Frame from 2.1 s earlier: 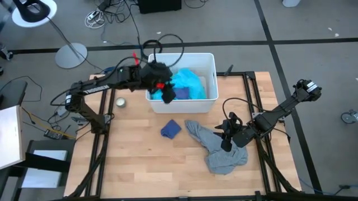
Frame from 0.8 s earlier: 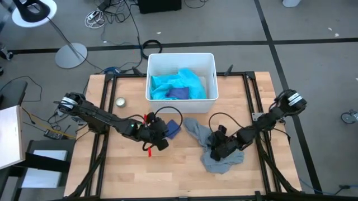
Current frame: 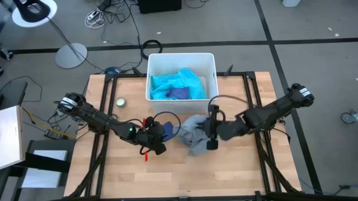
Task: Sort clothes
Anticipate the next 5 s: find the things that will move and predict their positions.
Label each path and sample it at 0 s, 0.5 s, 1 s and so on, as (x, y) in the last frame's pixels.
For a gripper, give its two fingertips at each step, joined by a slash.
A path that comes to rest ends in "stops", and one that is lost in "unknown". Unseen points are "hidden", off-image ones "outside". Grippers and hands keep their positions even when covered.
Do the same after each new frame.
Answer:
large grey shirt: (197, 134) (185, 95) (188, 89) (191, 84) (190, 84) stops
dark blue sock: (166, 131) (166, 131) (166, 131) (166, 131) (166, 131) (166, 131) (169, 130) (172, 130) (171, 122) (169, 107) (167, 92)
robot's left gripper: (166, 131)/(168, 135) (165, 134)/(167, 138) (166, 133)/(167, 137) (165, 133)/(167, 137) (165, 134)/(167, 138) (165, 134)/(167, 138) (167, 131)/(169, 135) (172, 133)/(172, 133) (172, 125)/(172, 125) (175, 88)/(175, 88) (169, 74)/(171, 77)
robot's right gripper: (197, 126)/(197, 125) (189, 78)/(189, 77) (182, 39)/(183, 38) (181, 70)/(181, 69) (175, 89)/(177, 85) (186, 77)/(188, 71) (221, 103)/(222, 96) (228, 130)/(229, 122) (220, 145)/(221, 138) (213, 145)/(214, 139) (209, 144)/(210, 139)

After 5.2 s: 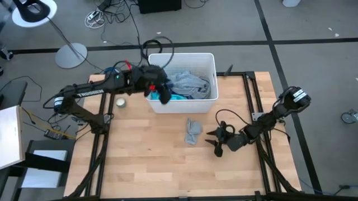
small grey sock: (193, 131) (190, 129) (182, 125) (175, 121) (176, 101) (177, 82) (179, 75) (180, 77) (181, 79) stops
robot's left gripper: (171, 80)/(173, 84) (167, 104)/(169, 109) (159, 119)/(160, 124) (149, 117)/(150, 121) (149, 117)/(150, 122) (147, 116)/(147, 120) (142, 111)/(143, 115) (140, 112)/(140, 117) stops
robot's right gripper: (205, 140)/(207, 134) (197, 133)/(198, 127) (185, 130)/(185, 129) (180, 117)/(180, 116) (177, 73)/(177, 73) (181, 64)/(181, 64) (185, 66)/(185, 66) (185, 67)/(185, 67) (189, 69)/(189, 67) (205, 75)/(207, 70) (228, 100)/(229, 95)

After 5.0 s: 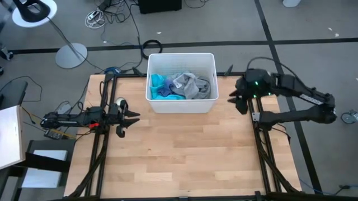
robot's right gripper: (228, 100)/(229, 95) (215, 118)/(215, 113) (221, 116)/(220, 111) (223, 117)/(223, 112) (223, 118)/(222, 112) (229, 94)/(233, 90) stops

